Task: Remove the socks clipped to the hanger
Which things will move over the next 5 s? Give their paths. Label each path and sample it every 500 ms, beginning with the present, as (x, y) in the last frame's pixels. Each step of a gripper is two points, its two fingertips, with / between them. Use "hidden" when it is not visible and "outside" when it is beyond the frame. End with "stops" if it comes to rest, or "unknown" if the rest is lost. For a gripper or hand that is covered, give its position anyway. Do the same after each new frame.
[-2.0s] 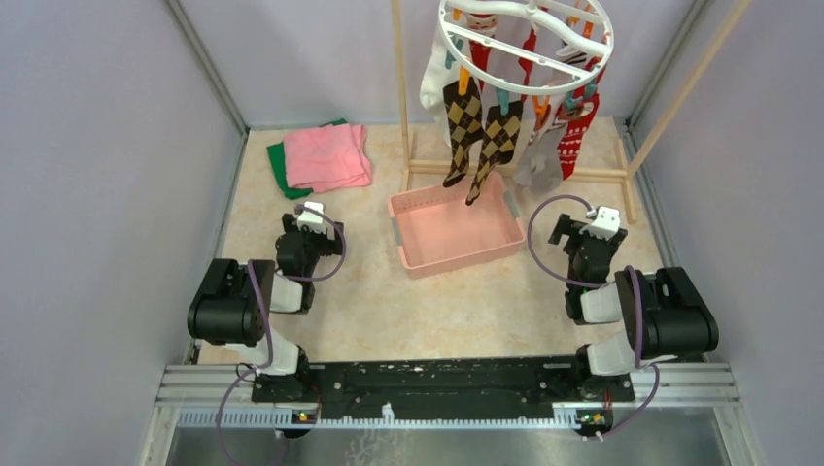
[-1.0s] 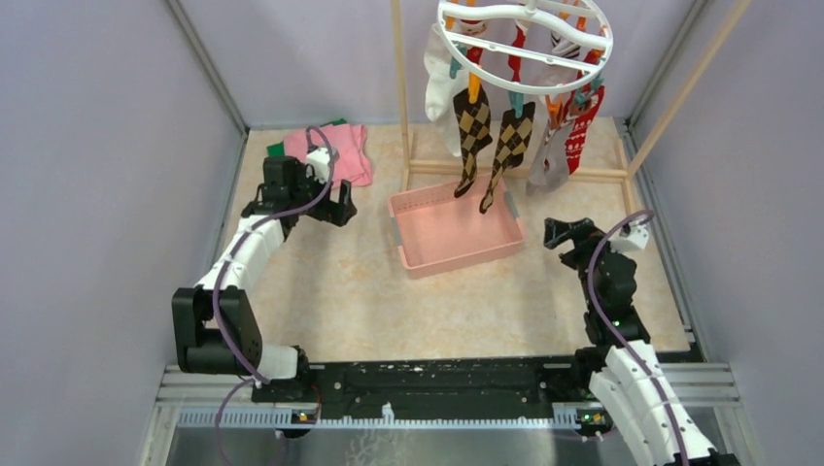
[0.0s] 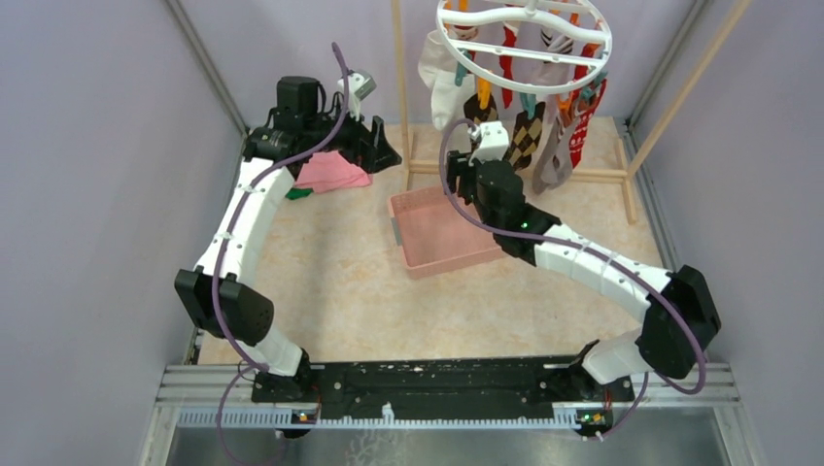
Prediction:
brown argyle sock: (479, 139) (472, 148) (469, 160) (466, 172) (464, 175) (468, 179) (471, 178) (477, 181) (486, 184) (496, 184) (503, 184)
white sock: (448, 103) (449, 107) (453, 111) (458, 114) (461, 117) (456, 116) (457, 117) (457, 118) (463, 120) stops
robot's left gripper: (378, 142)/(401, 159) (379, 153)/(401, 168) (409, 185)/(428, 203) (432, 167)/(449, 190) (441, 185)/(457, 205) (456, 201)/(456, 201) (457, 201)/(457, 201) (466, 205)/(466, 205) (476, 212)/(476, 212) (486, 213)/(486, 213) (492, 219)/(492, 219)
robot's right gripper: (448, 163)/(477, 159) (476, 150)/(478, 150) (465, 159)/(466, 159) (461, 175)/(461, 175) (457, 173)/(458, 173) (469, 176)/(472, 176) (479, 176)/(483, 176) (478, 133)/(506, 136) (484, 101)/(513, 107) (486, 97)/(516, 102) (485, 92)/(512, 97)

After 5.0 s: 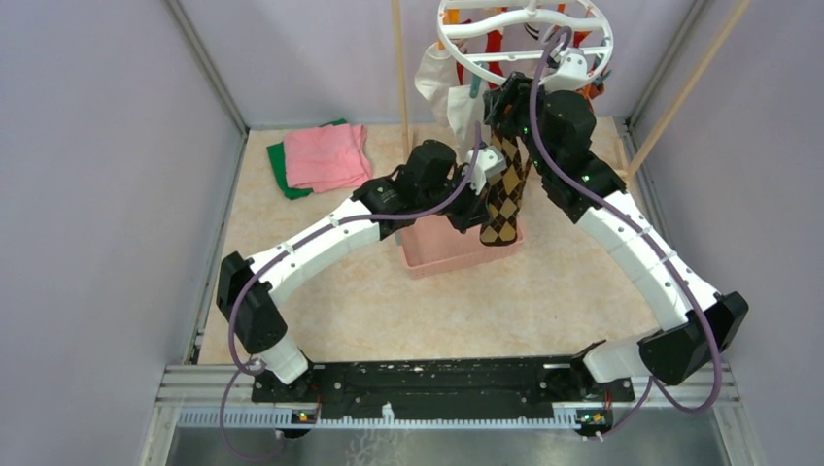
brown argyle sock: (503, 184) (500, 183) (479, 170) (474, 173) (472, 175) (472, 175) (480, 172) (479, 174) (475, 177) stops
white sock: (467, 124) (472, 125) (478, 126) (469, 124) (459, 118) (450, 106) (454, 112) stops
robot's left gripper: (492, 219)/(492, 219) (490, 217)/(490, 217) (455, 207)/(455, 207) (449, 206)/(449, 206) (455, 207)/(455, 207) (463, 213)/(463, 213) (460, 209)/(471, 220) (455, 109)/(483, 135) (477, 111)/(502, 134) (480, 97)/(506, 118) (472, 92)/(499, 108)
robot's right gripper: (485, 93)/(511, 97) (499, 87)/(502, 88) (509, 91)/(513, 92) (501, 99)/(504, 100) (495, 104)/(521, 112) (469, 179)/(491, 178) (463, 176)/(464, 176) (466, 175)/(467, 175) (464, 177)/(465, 177) (458, 178)/(459, 178) (456, 178)/(457, 178)

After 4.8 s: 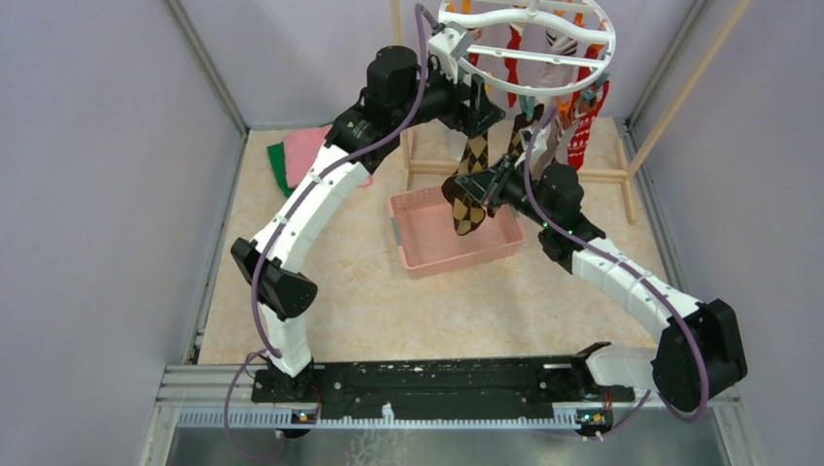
brown argyle sock: (470, 179) (469, 180) (468, 181) (470, 186) (465, 209) (463, 237) (487, 250) stops
white sock: (460, 115) (461, 116) (461, 116) (461, 116) (462, 117) (465, 117) (466, 120) (462, 121) (461, 121) (479, 129) (485, 138)
second white sock: (436, 77) (435, 80) (435, 80) (435, 80) (435, 80) (435, 80) (435, 80) (435, 80) (435, 82) (434, 92) (438, 96)
red sock with white cuff: (471, 57) (464, 59) hidden hidden hidden hidden hidden hidden hidden (455, 75) (455, 77)
pink plastic basket: (456, 225) (456, 225) (456, 225) (456, 225) (456, 225) (456, 225) (467, 232) (476, 238) stops
robot's left gripper: (475, 94)/(502, 112) (471, 93)/(498, 109) (486, 97)/(504, 106) (496, 93)/(500, 94) (494, 92)/(499, 94) (494, 95)/(498, 97) (492, 95)/(497, 97) (493, 98)/(498, 100) (488, 98)/(501, 102) (433, 124)/(461, 132) (436, 119)/(459, 129)
robot's right gripper: (456, 178)/(457, 178) (456, 179)/(456, 179) (454, 180)/(455, 180) (453, 181)/(454, 181) (464, 193)/(465, 193) (446, 218)/(466, 218) (487, 237)/(509, 244) (448, 194)/(486, 196) (435, 146)/(469, 149) (469, 140)/(470, 140) (470, 147)/(470, 147)

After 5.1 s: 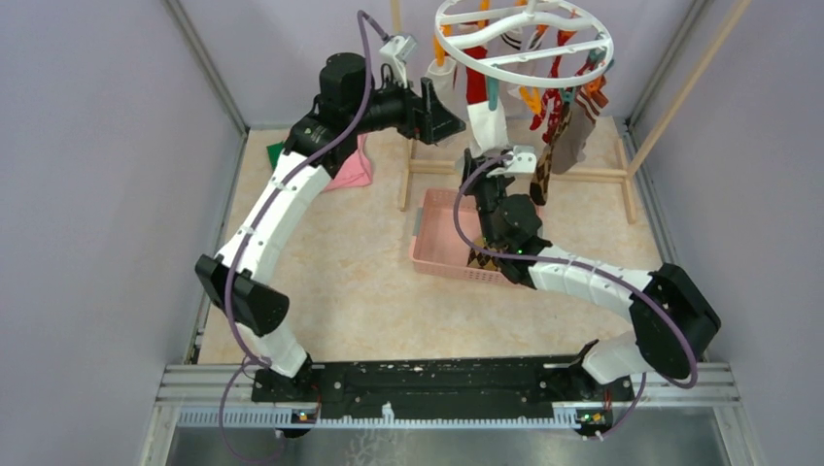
white sock: (485, 139) (474, 144) (471, 142) (469, 143) (467, 144) (439, 192) (469, 245) (473, 247) stops
second white sock: (439, 97) (439, 97) (440, 98) (441, 99) (442, 99) (445, 100) (449, 103) (448, 107) (441, 103) (443, 100) (458, 117)
red sock with white cuff: (455, 77) hidden hidden hidden hidden hidden hidden hidden hidden (440, 98) (448, 105)
robot's left gripper: (441, 114)/(464, 124) (471, 99)/(490, 109) (472, 85)/(495, 93) (474, 81)/(495, 88) (480, 77)/(495, 82) (489, 78)/(489, 78) (498, 83)/(500, 84) (489, 97)/(515, 106) (421, 121)/(453, 139) (377, 117)/(414, 134) (398, 123)/(431, 141)
robot's right gripper: (468, 149)/(468, 149) (455, 159)/(455, 159) (450, 163)/(450, 163) (447, 164)/(447, 164) (445, 166)/(445, 166) (447, 174)/(447, 174) (461, 219)/(477, 218) (446, 200)/(480, 195) (408, 126)/(440, 121) (437, 108)/(438, 108) (463, 130)/(464, 130)

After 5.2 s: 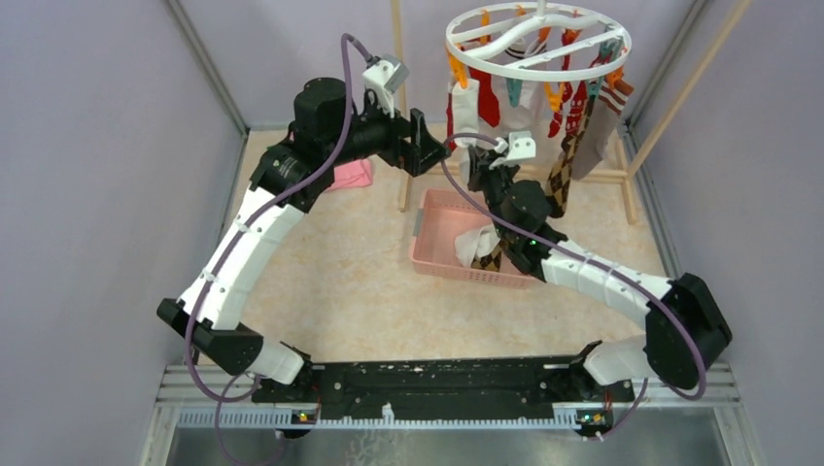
second white sock: (465, 125) (478, 142) (483, 144) (480, 143) (477, 142) (473, 145) (467, 149) (470, 185) (476, 223) (480, 233) (480, 233)
red sock with white cuff: (452, 108) (450, 113) (454, 119) (456, 119) (452, 113) (454, 113) (453, 113) (457, 114) (457, 114) (452, 121) (460, 136)
robot's left gripper: (416, 128)/(445, 147) (456, 117)/(479, 132) (443, 70)/(473, 76) (452, 70)/(480, 77) (459, 79)/(484, 83) (472, 82)/(491, 84) (478, 81)/(490, 82) (483, 78)/(486, 79) (495, 85)/(498, 86) (496, 86)/(501, 88) (471, 105)/(498, 115)
robot's right gripper: (472, 144)/(473, 144) (480, 156)/(481, 156) (492, 148)/(492, 148) (485, 152)/(485, 152) (483, 152)/(483, 152) (474, 157)/(475, 157) (468, 160)/(468, 160) (469, 167)/(470, 167) (463, 194)/(490, 191) (456, 150)/(490, 147) (462, 119)/(463, 119)

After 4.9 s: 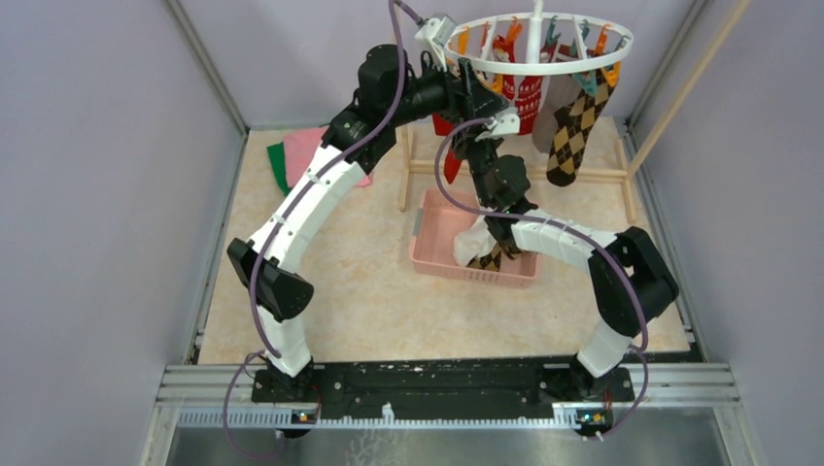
red sock with white cuff: (453, 134) (480, 142) (461, 166) (455, 166) (463, 166) (465, 165) (464, 162) stops
robot's left gripper: (484, 95)/(506, 102) (436, 119)/(464, 136) (434, 113)/(461, 128) (425, 140)/(448, 153) (438, 162)/(449, 180) (442, 170)/(449, 189) (455, 178)/(456, 180) (462, 180)/(462, 180) (465, 183)/(465, 183) stops
robot's right gripper: (456, 114)/(463, 114) (475, 123)/(475, 123) (445, 153)/(445, 152) (433, 163)/(433, 163) (446, 153)/(446, 153) (444, 156)/(445, 155) (445, 156)/(445, 155) (457, 122)/(476, 120) (464, 85)/(487, 82) (458, 81)/(478, 79) (468, 68)/(471, 68)

